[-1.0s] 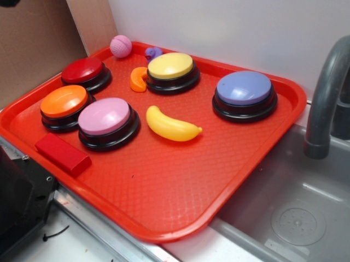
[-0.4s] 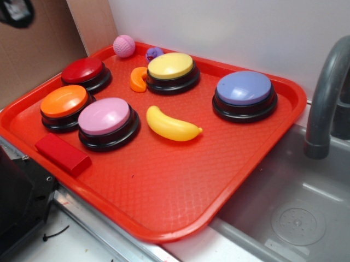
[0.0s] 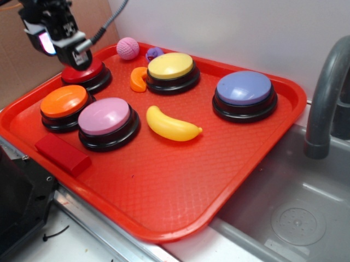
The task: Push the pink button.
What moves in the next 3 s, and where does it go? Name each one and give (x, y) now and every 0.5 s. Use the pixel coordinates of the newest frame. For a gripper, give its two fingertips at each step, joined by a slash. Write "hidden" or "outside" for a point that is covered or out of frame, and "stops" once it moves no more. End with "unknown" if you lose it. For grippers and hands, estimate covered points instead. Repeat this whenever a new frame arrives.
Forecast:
robot's right gripper: (64, 55)/(88, 66) (89, 82)/(106, 101) (108, 103)/(122, 124) (114, 105)/(128, 127) (108, 97)/(123, 119) (97, 85)/(115, 106) (89, 72)/(109, 92)

